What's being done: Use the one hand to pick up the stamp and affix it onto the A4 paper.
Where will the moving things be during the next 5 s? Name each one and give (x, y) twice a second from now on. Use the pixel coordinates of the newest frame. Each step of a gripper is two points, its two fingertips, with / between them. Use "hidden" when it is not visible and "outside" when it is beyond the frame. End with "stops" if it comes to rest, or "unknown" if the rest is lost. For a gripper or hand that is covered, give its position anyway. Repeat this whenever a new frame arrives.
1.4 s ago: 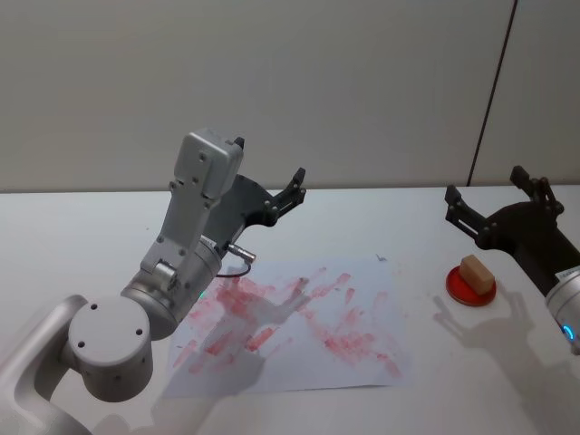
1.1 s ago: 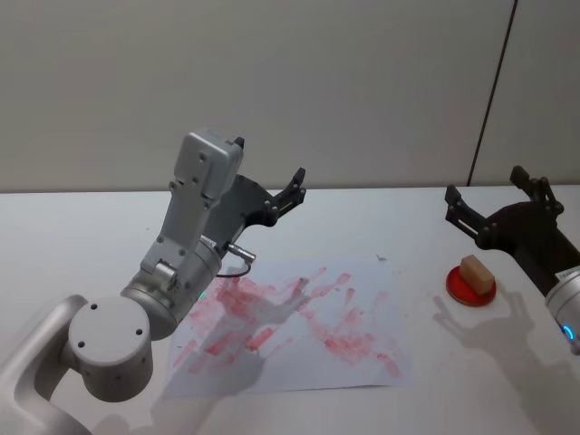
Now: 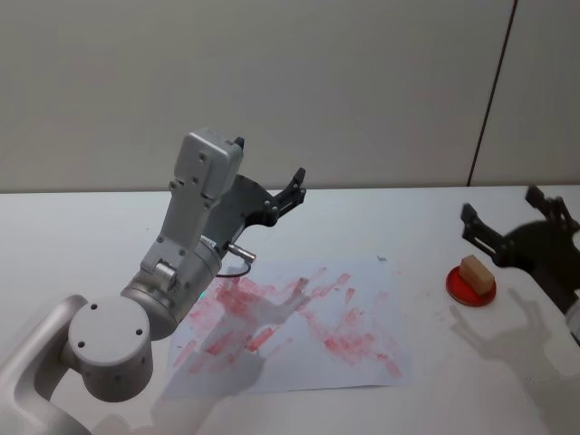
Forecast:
wooden block stamp: (476, 275) (476, 275) (476, 275) (476, 275) (476, 275) (476, 275) (474, 271) (442, 273) (411, 275) (386, 285) (374, 301)
robot's right gripper: (465, 211)/(525, 194) (501, 258)/(562, 243) (489, 273)/(546, 257) (464, 278)/(517, 260) (454, 277)/(497, 260) (461, 272)/(481, 264) (464, 269)/(476, 265) (434, 234)/(445, 230) (389, 248)/(399, 242) (375, 287)/(385, 281) (362, 301)/(371, 294)

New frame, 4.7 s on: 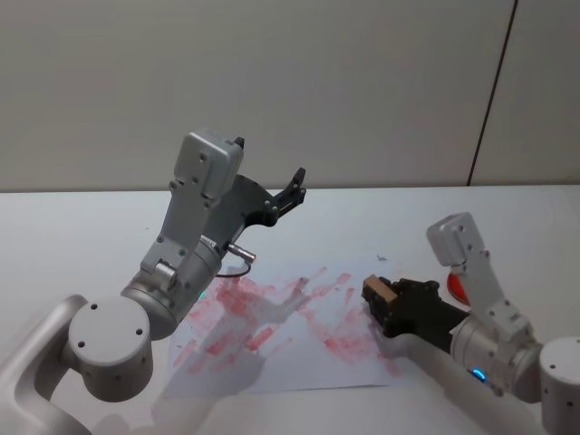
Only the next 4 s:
wooden block stamp: (380, 295) (372, 304) (371, 305) (365, 261) (436, 217) (481, 238) (483, 261) (481, 274) (481, 276)
robot's right gripper: (368, 294)/(378, 287) (361, 305)/(371, 299) (359, 308)/(369, 302) (352, 260)/(363, 255) (422, 213)/(433, 209) (478, 234)/(490, 230) (470, 259)/(482, 255) (471, 271)/(485, 266) (460, 278)/(497, 264)

